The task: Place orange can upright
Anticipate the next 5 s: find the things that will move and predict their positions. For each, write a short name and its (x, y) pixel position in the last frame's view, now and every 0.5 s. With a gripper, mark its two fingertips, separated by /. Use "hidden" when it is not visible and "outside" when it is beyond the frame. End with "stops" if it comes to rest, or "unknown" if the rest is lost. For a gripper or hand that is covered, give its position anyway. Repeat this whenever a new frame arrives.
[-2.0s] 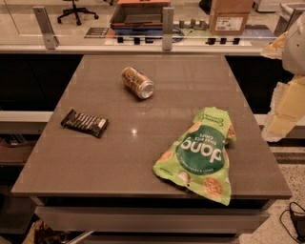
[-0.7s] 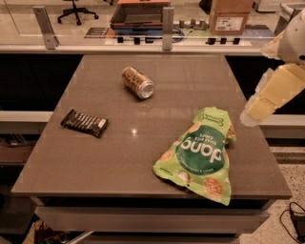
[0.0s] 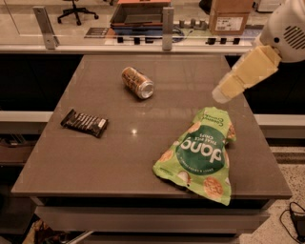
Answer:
robot gripper: (218, 97)/(253, 43) (198, 80)/(246, 35) (179, 70)/(234, 32) (161, 64)/(220, 32) (146, 66)/(206, 35) (137, 71)/(192, 44) (133, 80)/(187, 54) (127, 74)/(183, 52) (121, 76)/(178, 57) (117, 80)/(174, 61) (114, 82)/(171, 64)

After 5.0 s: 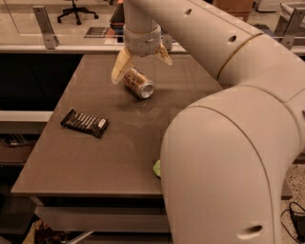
orange can: (138, 83) (138, 83) (138, 83) (138, 83) (138, 83) (137, 83) (134, 84) (133, 84) (132, 84) (137, 83) (146, 81)
robot gripper: (114, 82)/(171, 64) (113, 84)/(167, 67) (113, 86)/(165, 70) (112, 87)/(162, 70) (112, 89)/(154, 72) (114, 90)/(146, 75) (120, 89)/(141, 76) (119, 89)/(140, 76) (118, 89)/(139, 76) (123, 87)/(144, 75) (130, 82)/(152, 72)

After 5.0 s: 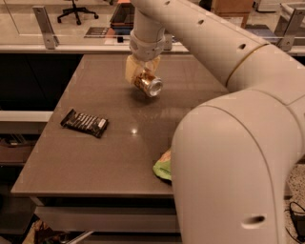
orange can: (146, 81) (155, 76) (161, 70) (162, 60) (160, 54) (157, 50) (156, 47) (151, 45) (147, 47) (146, 54) (145, 60)
robot gripper: (130, 82)/(152, 72) (139, 76)/(161, 67) (145, 68)/(166, 61) (147, 58)/(167, 52) (145, 52)/(165, 46) (141, 48)/(161, 42) (140, 44)/(160, 39) (135, 43)/(154, 37) (132, 45)/(150, 39) (132, 52)/(150, 46) (132, 57)/(148, 51)

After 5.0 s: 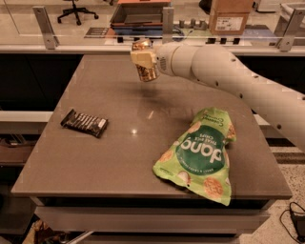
orange can: (145, 60) (144, 62) (143, 64) (142, 66) (140, 70) stops
green rice chip bag: (200, 153) (200, 153) (200, 153) (200, 154) (199, 157) (198, 158) stops
robot gripper: (132, 57)/(148, 51) (131, 59)/(147, 52) (130, 60)/(146, 54) (129, 62)/(145, 56) (128, 66)/(144, 59) stops

